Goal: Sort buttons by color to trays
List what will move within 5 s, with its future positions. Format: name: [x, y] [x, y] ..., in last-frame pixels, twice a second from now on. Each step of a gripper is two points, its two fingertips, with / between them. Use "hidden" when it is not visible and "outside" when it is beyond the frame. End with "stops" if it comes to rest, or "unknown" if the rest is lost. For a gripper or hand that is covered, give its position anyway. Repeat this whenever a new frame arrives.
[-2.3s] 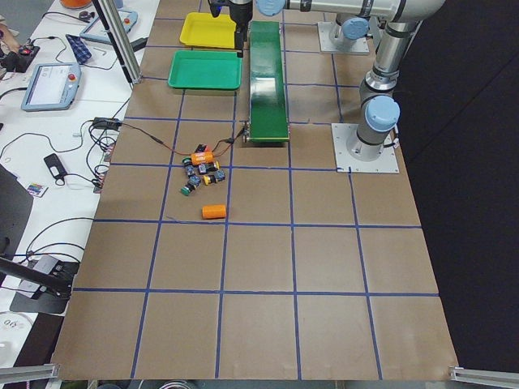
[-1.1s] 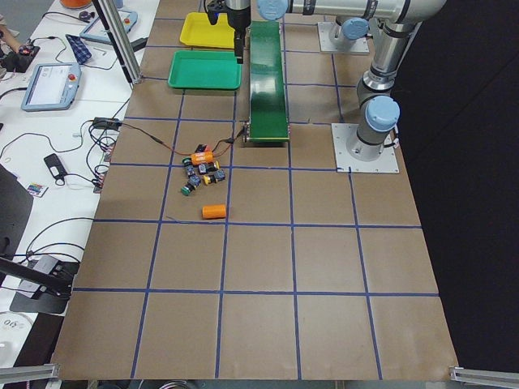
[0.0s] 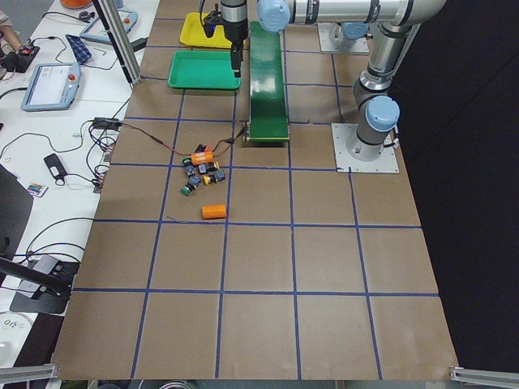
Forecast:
plain orange cylinder: [214, 211] [214, 211] [214, 211] [214, 211] [215, 205] [221, 182] [239, 137] [257, 122] [264, 115] stops
robot's left gripper: [238, 77]/[241, 62] [216, 140]/[220, 121] [198, 198]/[203, 177] [204, 219]/[209, 198] [210, 219]/[213, 206] [214, 193]/[218, 182] [233, 137]/[240, 129] [255, 117]/[266, 114] [258, 115]/[269, 115] [253, 108]/[273, 108] [230, 104]/[252, 101]

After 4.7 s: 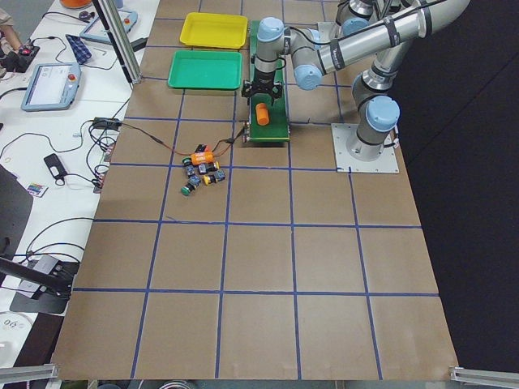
plain orange cylinder: [262, 114] [262, 111] [263, 108] [263, 105] [263, 102] [263, 100] hidden hidden hidden hidden [263, 86]
yellow push button: [214, 177] [214, 177] [214, 177] [214, 177] [214, 177] [215, 176] [232, 157] [249, 138] [264, 119] stops
robot's left gripper: [250, 105]/[271, 105] [218, 107]/[240, 102] [198, 143]/[216, 131] [201, 175]/[221, 164] [207, 182]/[226, 171] [209, 180]/[225, 170] [215, 170]/[230, 158] [249, 146]/[257, 130] [268, 126]/[270, 111] [267, 122]/[267, 107] [248, 114]/[248, 95]

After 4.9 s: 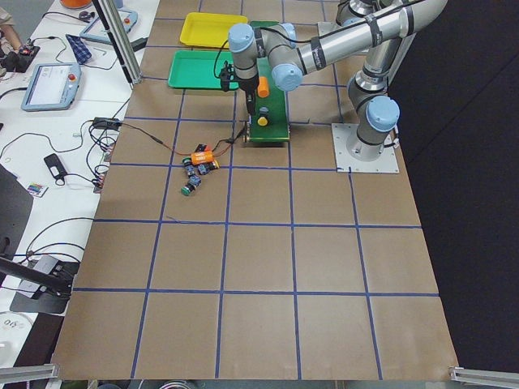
plain orange cylinder: [263, 87] [262, 84] [262, 81] [262, 78] [262, 75] [262, 73] [262, 70] [262, 67] [262, 65] [262, 62] hidden
yellow push button: [263, 117] hidden hidden hidden hidden [263, 101] [262, 98] [262, 95] [262, 92] [262, 89] hidden
green push button: [191, 186] [191, 186] [191, 186] [191, 186] [191, 186] [191, 186] [191, 186] [191, 186] [191, 182] [193, 172] [213, 153]
robot's left gripper: [252, 114]/[252, 96] [212, 128]/[219, 110] [192, 155]/[210, 142] [182, 180]/[202, 168] [187, 189]/[202, 174] [182, 191]/[198, 176] [181, 191]/[197, 175] [185, 191]/[200, 176] [188, 194]/[203, 179] [191, 184]/[204, 171] [223, 151]/[230, 136]
robot's right gripper: outside outside outside outside outside outside outside [267, 0]/outside [271, 7]/outside stops

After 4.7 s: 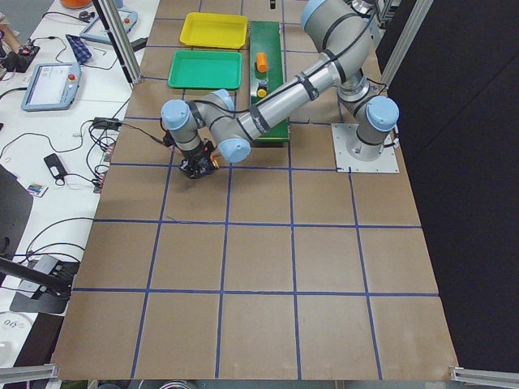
plain orange cylinder: [262, 62] hidden hidden hidden hidden hidden hidden [261, 46] [261, 44] [261, 42] [261, 40]
yellow push button: [262, 88] hidden hidden hidden hidden hidden hidden [261, 71] [261, 69] [261, 66] [261, 64]
green push button: [194, 169] [222, 146] [251, 123] [264, 112] [264, 110] hidden hidden hidden hidden hidden hidden
robot's left gripper: [197, 176]/[209, 162] [238, 140]/[243, 124] [266, 122]/[264, 107] [266, 118]/[264, 102] [243, 120]/[245, 103] [205, 146]/[214, 128] [190, 158]/[208, 145] [195, 159]/[214, 149] stops
robot's right gripper: [273, 9]/outside [272, 7]/outside [270, 6]/outside [268, 6]/outside [268, 6]/outside [266, 5]/outside [266, 7]/[283, 3] [266, 9]/[284, 5] [265, 9]/[284, 7] [257, 16]/[276, 15] [254, 32]/[272, 29]

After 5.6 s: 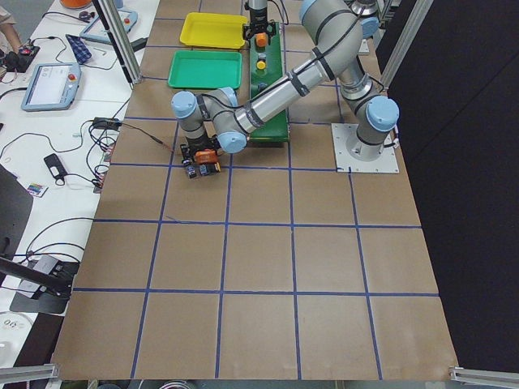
plain orange cylinder: [261, 37] hidden hidden hidden hidden hidden [260, 25] [260, 23] [260, 22] [259, 19] [258, 17]
yellow push button: [261, 62] [261, 59] [261, 56] [260, 53] [247, 39] [233, 25] [223, 15] [221, 21] [220, 27] stops
orange cylinder with white print: [206, 157] [206, 157] [206, 157] [206, 157] [218, 146] [230, 134] [241, 124] [251, 117] [260, 109] [263, 105] [264, 102]
robot's left gripper: [196, 160]/[217, 154] [196, 159]/[216, 153] [197, 158]/[217, 152] [197, 159]/[218, 153] [199, 158]/[218, 152] [216, 150]/[228, 136] [244, 125]/[247, 108] [269, 113]/[267, 98] [262, 113]/[260, 96] [245, 109]/[243, 91] [211, 144]/[212, 125]
robot's right gripper: [252, 48]/[270, 45] [252, 53]/[270, 51] [258, 57]/[275, 54] [258, 54]/[266, 53] [240, 37]/[248, 37] [226, 23]/[234, 22] [219, 22]/[226, 21] [218, 22]/[225, 21] [216, 18]/[231, 15] [223, 10]/[239, 6] [242, 8]/[258, 2]

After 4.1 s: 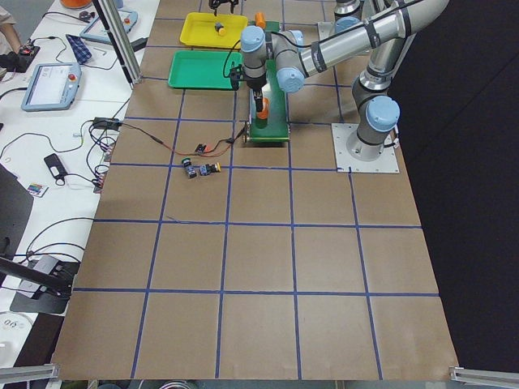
plain orange cylinder: [259, 21] [259, 19] [258, 17] [257, 15] [266, 11] [275, 7] [281, 4] [285, 3] stops
green push button: hidden hidden hidden [262, 64] [262, 62] [262, 59] hidden hidden hidden hidden [216, 55]
orange cylinder with white print: [262, 108] [263, 105] [265, 101] [266, 98] [266, 96] [267, 94] [267, 91] [266, 89] [266, 87] [266, 84] [266, 82]
yellow push button: [209, 169] [209, 169] [209, 169] [209, 169] [215, 162] [222, 156] [233, 143] [249, 124] [264, 106] [265, 104] [266, 102]
robot's left gripper: [260, 111]/[258, 94] [237, 116]/[237, 97] [206, 151]/[208, 131] [198, 171]/[200, 151] [200, 177]/[202, 160] [206, 166]/[206, 158] [226, 141]/[226, 134] [247, 113]/[246, 106] [256, 114]/[254, 108] [260, 115]/[256, 110] [266, 112]/[260, 108]
robot's right gripper: [217, 16]/[232, 13] [227, 9]/[242, 5] [245, 9]/[261, 4] [252, 27]/[268, 22] [255, 38]/[272, 34] [257, 48]/[273, 43] [254, 53]/[271, 48] [259, 57]/[271, 53] [253, 48]/[260, 46] [225, 46]/[233, 45] [214, 55]/[221, 54]

